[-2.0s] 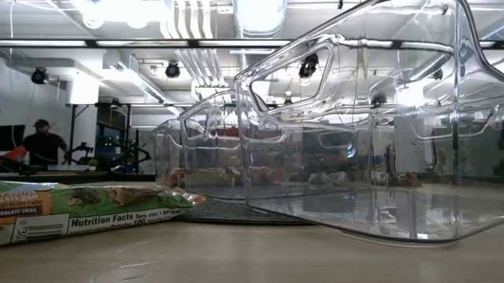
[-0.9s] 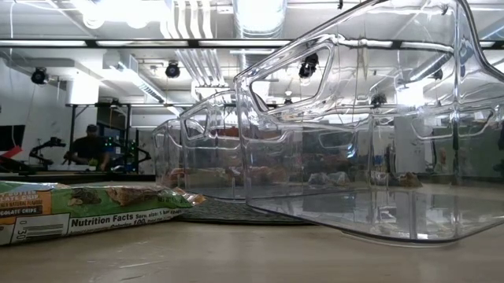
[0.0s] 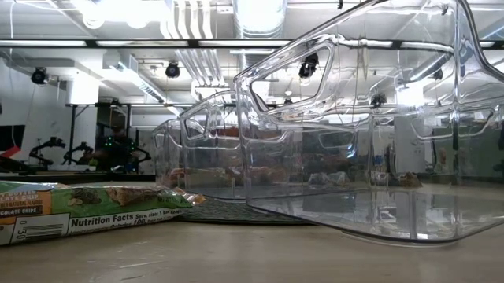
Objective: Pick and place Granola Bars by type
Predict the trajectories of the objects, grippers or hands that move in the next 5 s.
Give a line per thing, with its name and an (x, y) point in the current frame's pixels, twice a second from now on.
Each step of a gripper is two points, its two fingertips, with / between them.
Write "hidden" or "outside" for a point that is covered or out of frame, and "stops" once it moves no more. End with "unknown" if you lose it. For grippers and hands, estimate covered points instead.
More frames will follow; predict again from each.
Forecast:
robot's left gripper: outside outside outside (277, 25)/(288, 14) (282, 66)/(294, 58) (297, 94)/(309, 86) (299, 119)/(312, 112) (307, 83)/(316, 72) outside outside outside

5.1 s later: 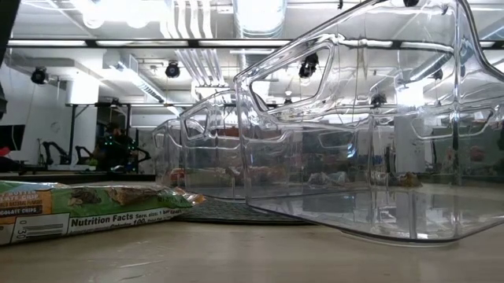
robot's right gripper: outside outside outside (345, 6)/(348, 12) (321, 54)/(326, 59) (319, 86)/(311, 86) (320, 125)/(307, 124) (320, 153)/(306, 152) (331, 166)/(315, 165) (325, 172)/(310, 170) (329, 183)/(315, 181)

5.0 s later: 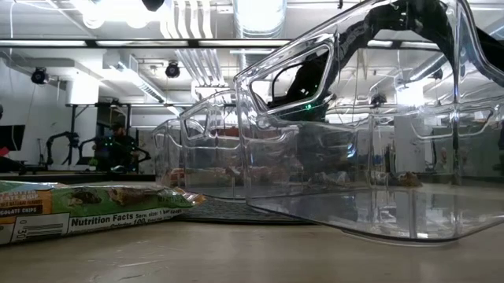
blue granola bar: (324, 179) (320, 178) (317, 146) (310, 88) (312, 78) (316, 112) (321, 173) (323, 177) stops
robot's right gripper: (329, 183)/(315, 181) (324, 181)/(323, 180) (317, 137)/(316, 137) (301, 60)/(301, 61) (294, 49)/(295, 51) (307, 95)/(311, 97) (308, 88)/(317, 92) (342, 61)/(350, 64) (369, 60)/(382, 62) (374, 104)/(396, 104) (371, 140)/(390, 142)

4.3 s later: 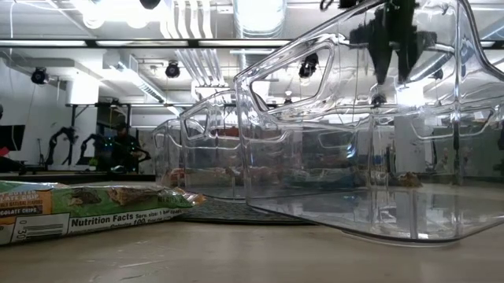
green granola bar: (386, 179) (386, 179) (386, 179) (386, 179) (385, 179) (379, 159) (370, 109) (352, 66) (319, 70) (282, 139) (267, 179)
robot's right gripper: (380, 85)/(399, 85) (366, 129)/(388, 130) (369, 158)/(387, 158) (367, 181)/(383, 179) (369, 182)/(382, 181) (374, 181)/(377, 181) (353, 130)/(355, 131) (331, 72)/(333, 74) (302, 76)/(304, 79) (286, 107)/(291, 113) (291, 83)/(297, 95)

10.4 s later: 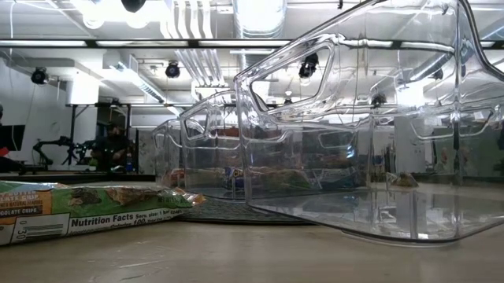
green granola bar: hidden hidden hidden hidden hidden (317, 31) (287, 116) (264, 173) (261, 174) stops
robot's right gripper: outside outside outside outside outside (311, 30)/(312, 32) (296, 72)/(301, 77) (277, 36)/(284, 49) outside outside outside

